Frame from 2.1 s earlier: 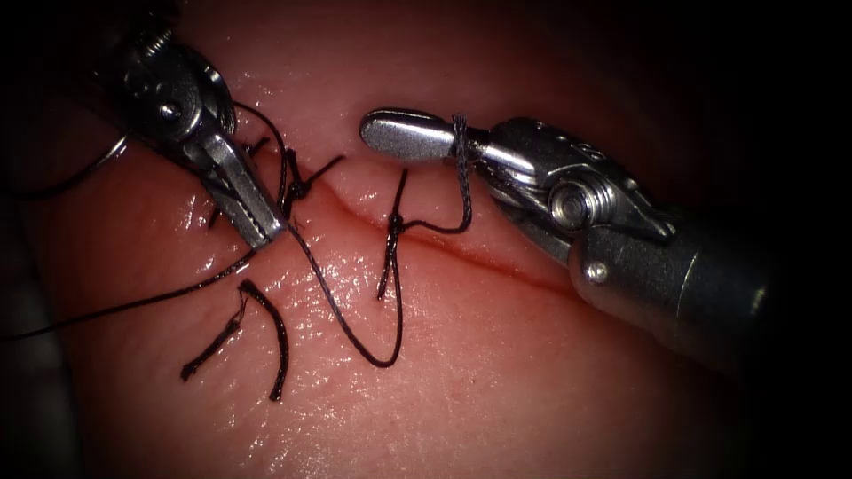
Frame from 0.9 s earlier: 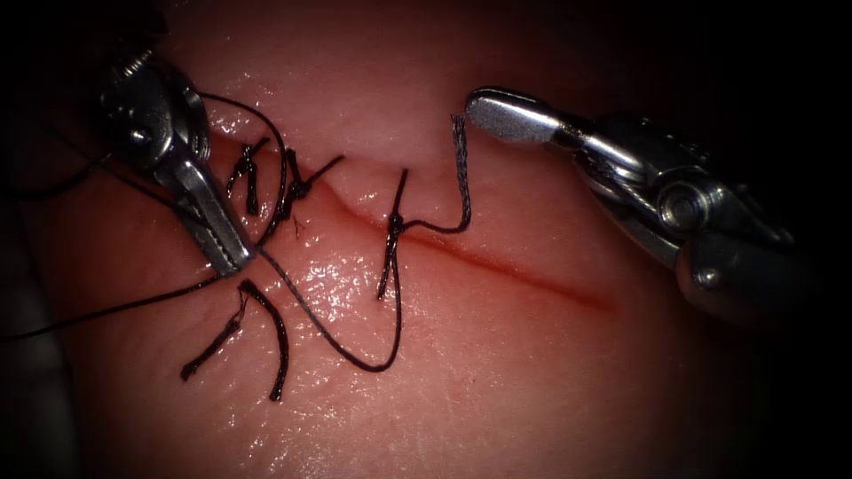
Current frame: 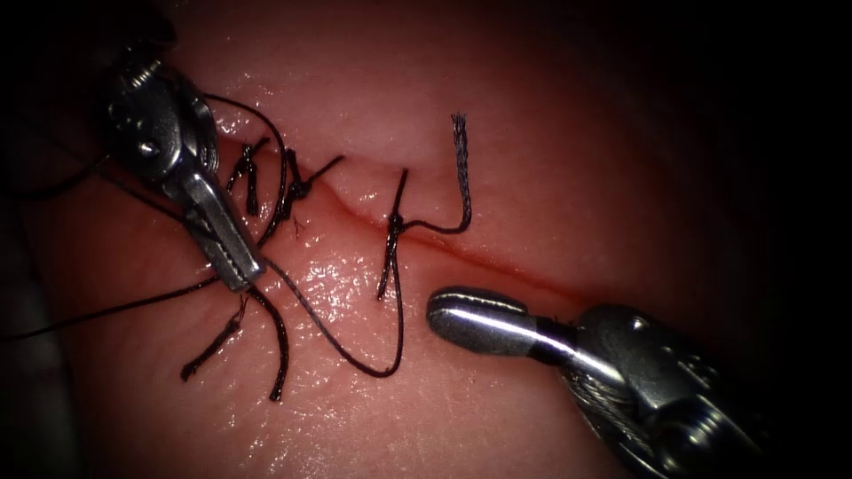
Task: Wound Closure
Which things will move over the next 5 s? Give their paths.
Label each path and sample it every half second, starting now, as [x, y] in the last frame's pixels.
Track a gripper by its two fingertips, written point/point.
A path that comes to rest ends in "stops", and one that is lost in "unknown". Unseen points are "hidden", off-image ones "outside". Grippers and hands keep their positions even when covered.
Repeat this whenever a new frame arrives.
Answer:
black suture thread: [333, 262] [328, 263] [336, 239] [344, 215] [341, 215] [329, 233] [325, 253] [331, 269] [337, 267] [340, 263] [338, 258]
left gripper: [240, 289]/[260, 274] [229, 310]/[248, 297] [308, 273]/[324, 258] [386, 235]/[400, 219] [395, 238]/[408, 221] [375, 286]/[387, 271] [368, 332]/[381, 314] [369, 350]/[383, 328] [380, 336]/[394, 313] [406, 328]/[419, 304] [422, 328]/[434, 304]
right gripper: [427, 314]/[431, 302] [345, 239]/[349, 230] [322, 260]/[325, 249] [299, 281]/[302, 268] [309, 277]/[312, 264] [323, 254]/[328, 240] [340, 253]/[348, 240] [367, 252]/[380, 242] [395, 254]/[423, 240] [427, 256]/[458, 250] [442, 241]/[480, 234]

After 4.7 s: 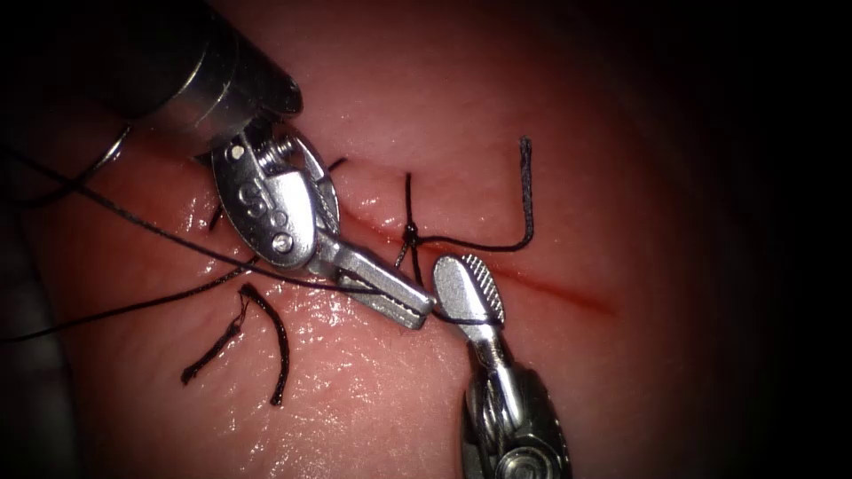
black suture thread: [341, 261] [335, 255] [306, 229] [305, 221] [304, 213] [301, 210] [296, 208] [299, 206] [313, 199] [356, 159] [369, 163]
left gripper: [418, 326]/[430, 302] [425, 329]/[437, 305] [422, 314]/[433, 291] [411, 303]/[422, 280] [401, 292]/[412, 269] [391, 289]/[403, 266] [390, 289]/[401, 265] [388, 292]/[398, 268] [367, 262]/[377, 238] [393, 142]/[400, 118] [417, 85]/[424, 66]
right gripper: [441, 257]/[470, 255] [443, 230]/[487, 220] [398, 192]/[451, 177] [379, 177]/[440, 163] [360, 162]/[428, 148] [341, 154]/[411, 138] [350, 132]/[402, 122] [365, 126]/[389, 121] [391, 140]/[408, 136] [406, 179]/[423, 175] [386, 220]/[399, 213]

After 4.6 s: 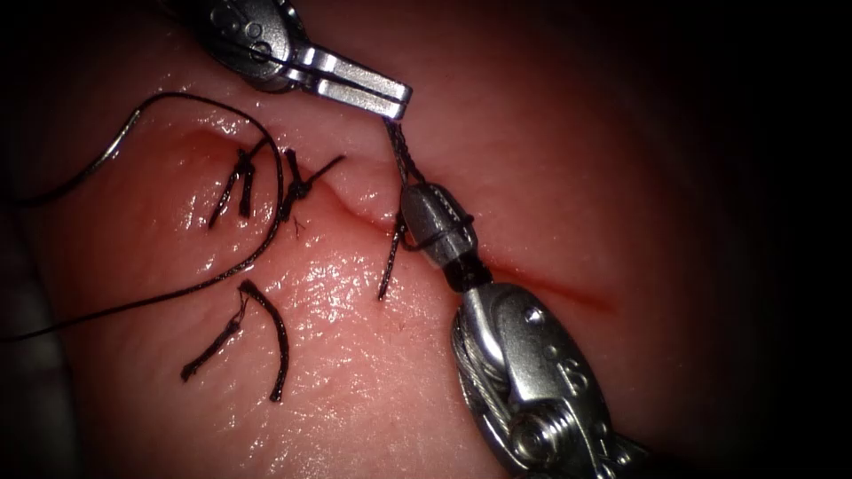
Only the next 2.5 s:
black suture thread: [366, 149] [370, 166] [373, 183] [377, 200] stops
left gripper: [401, 114]/[407, 90] [421, 77]/[428, 60] [442, 40]/[448, 30] [462, 3]/[469, 0] [464, 8]/[472, 0] [466, 12]/[474, 0]
right gripper: [409, 188]/[425, 184] [380, 228]/[393, 220] [351, 269]/[361, 257] [322, 310]/[329, 294] [321, 316]/[328, 300] [321, 319]/[328, 303]

